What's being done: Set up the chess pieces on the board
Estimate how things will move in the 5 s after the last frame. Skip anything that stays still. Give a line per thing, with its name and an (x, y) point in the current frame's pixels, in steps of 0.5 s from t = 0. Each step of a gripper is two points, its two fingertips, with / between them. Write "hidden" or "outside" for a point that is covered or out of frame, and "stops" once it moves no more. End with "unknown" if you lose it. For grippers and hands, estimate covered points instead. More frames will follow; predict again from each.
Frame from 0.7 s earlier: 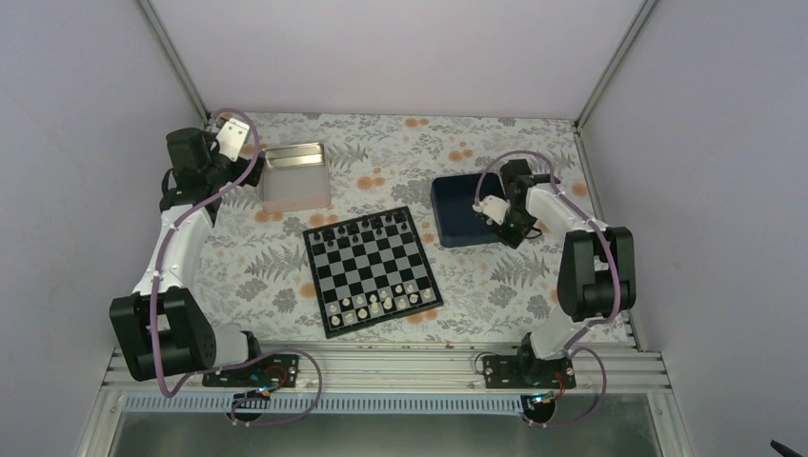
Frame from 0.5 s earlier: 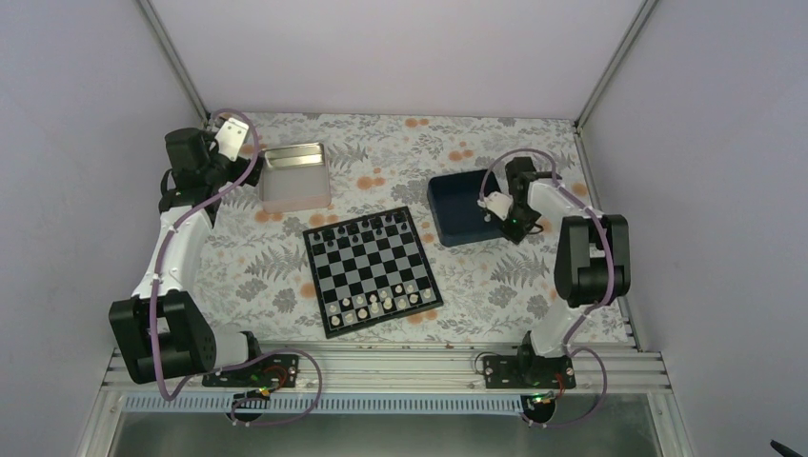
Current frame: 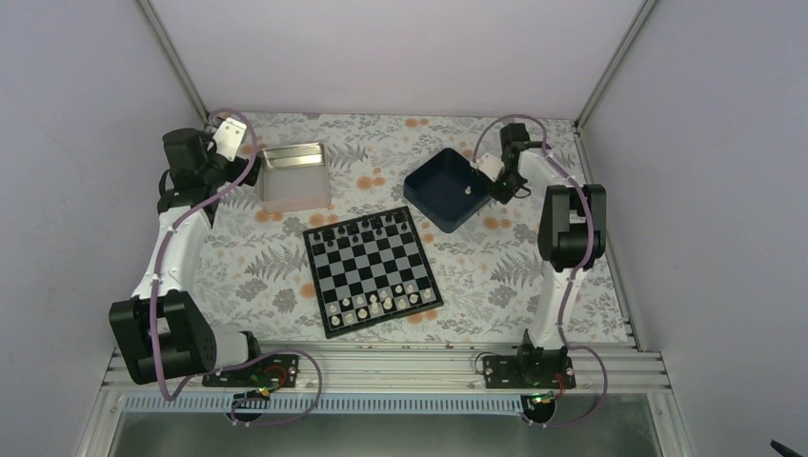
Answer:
dark blue tray: (448, 189) (447, 189) (446, 189) (453, 206) (469, 218) (487, 225) (502, 231) stops
white chess pawn: (468, 189) hidden hidden hidden hidden hidden (509, 218) (509, 218) (509, 218) (506, 220) hidden
robot's right gripper: (499, 196)/(500, 194) (469, 183)/(471, 181) (448, 204)/(449, 203) (459, 236)/(460, 235) (507, 251)/(508, 250) (534, 247)/(538, 243) (516, 223)/(524, 216) (505, 219)/(514, 210) (505, 219)/(510, 214) (501, 217)/(503, 215) (437, 228)/(438, 226)

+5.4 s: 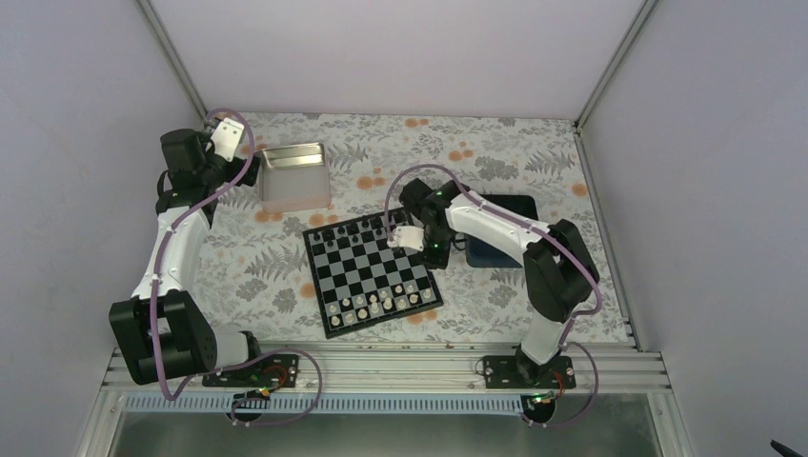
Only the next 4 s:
robot's right gripper: (428, 267)/(429, 265) (419, 276)/(420, 273) (421, 281)/(422, 278) (421, 286)/(422, 276) (402, 284)/(403, 272) (395, 299)/(394, 285) (394, 299)/(393, 259) (430, 184)/(456, 148) unknown

